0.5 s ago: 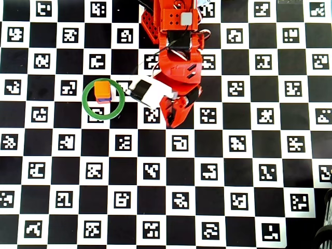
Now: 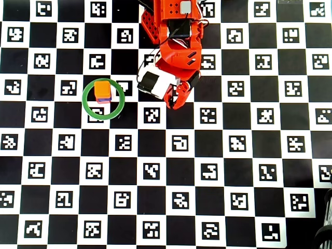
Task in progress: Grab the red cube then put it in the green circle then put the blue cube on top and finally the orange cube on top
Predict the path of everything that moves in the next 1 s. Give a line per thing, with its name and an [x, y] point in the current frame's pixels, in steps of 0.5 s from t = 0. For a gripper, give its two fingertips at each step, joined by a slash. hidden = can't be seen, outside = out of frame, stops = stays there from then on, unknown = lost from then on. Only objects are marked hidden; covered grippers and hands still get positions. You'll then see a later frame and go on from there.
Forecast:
red robot gripper: [170, 108]/[174, 109] [172, 101]/[175, 102] [171, 92]/[174, 92]

